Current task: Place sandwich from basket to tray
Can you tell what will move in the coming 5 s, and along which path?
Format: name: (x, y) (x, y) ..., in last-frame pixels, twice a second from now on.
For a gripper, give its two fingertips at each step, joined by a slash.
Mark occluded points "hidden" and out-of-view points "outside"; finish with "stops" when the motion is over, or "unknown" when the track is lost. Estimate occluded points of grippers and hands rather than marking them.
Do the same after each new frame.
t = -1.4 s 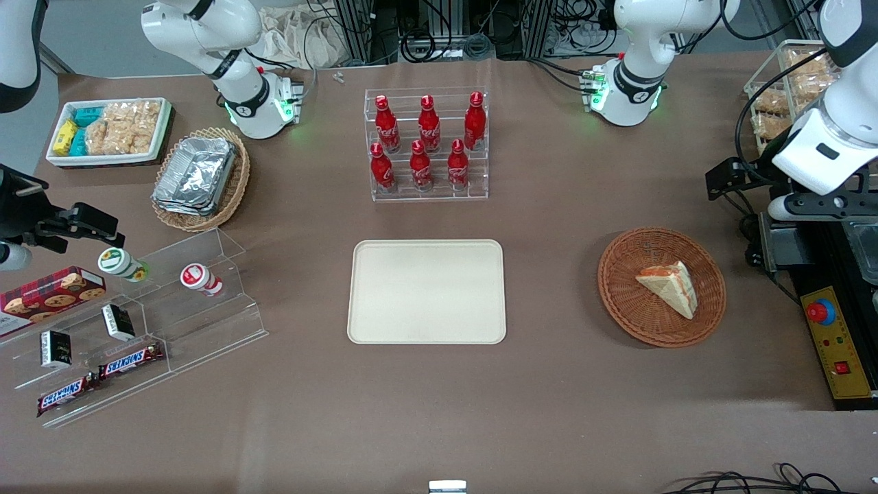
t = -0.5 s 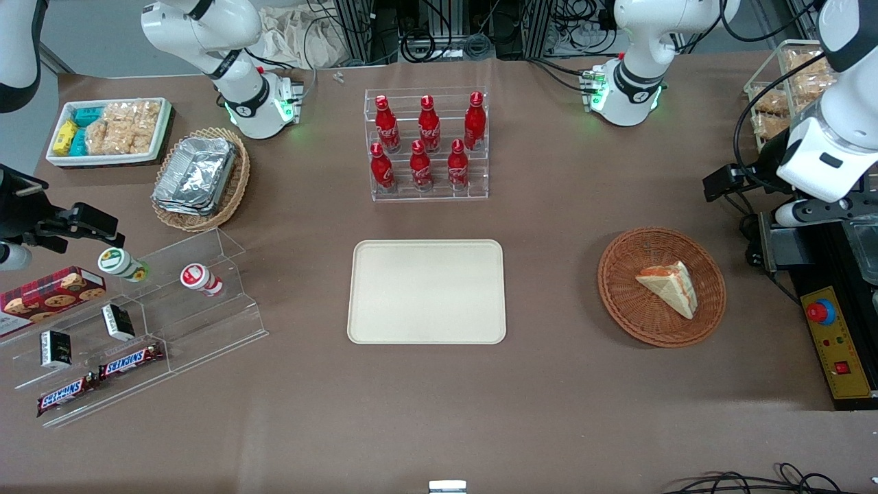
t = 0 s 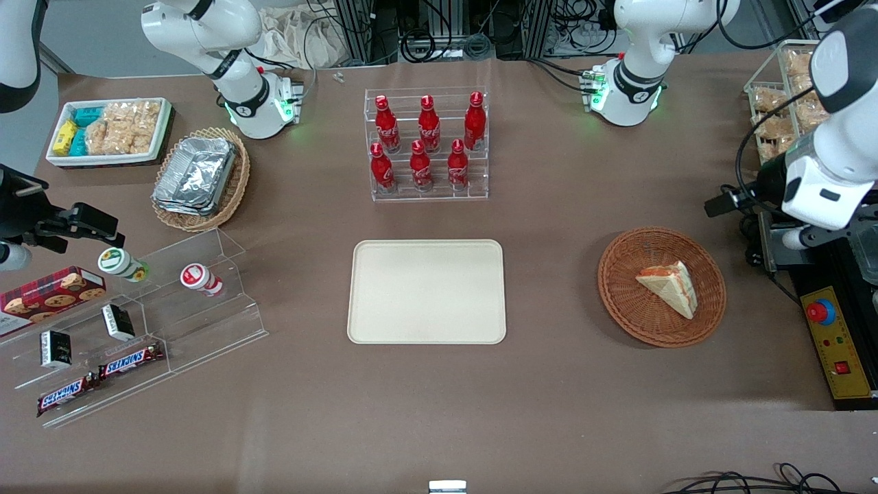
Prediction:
triangular sandwich: (669, 287) (669, 287) (669, 287) (669, 287) (669, 287) (669, 287) (670, 289) (674, 286) (685, 258) (626, 252) (560, 267)
gripper: (711, 220)/(756, 203) (699, 248)/(735, 226) (684, 273)/(713, 248) (670, 290)/(695, 265) (663, 294)/(688, 269) (662, 293)/(684, 271) (667, 289)/(675, 280) (673, 285)/(678, 280) (689, 253)/(695, 247) (620, 241)/(628, 239) (517, 245)/(525, 244)

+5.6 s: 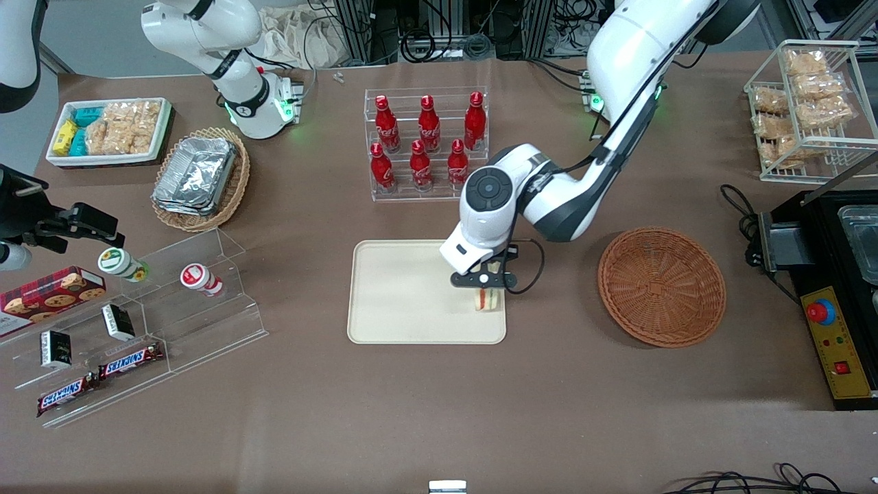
gripper: (480, 268)/(488, 268) (477, 281)/(485, 281) (477, 281)/(484, 281) (471, 280)/(492, 280) (464, 278)/(500, 278) (470, 279)/(508, 276) (515, 288)/(557, 277) (559, 282)/(604, 273) (612, 263)/(661, 257) (697, 214)/(751, 212) (729, 176)/(786, 173)

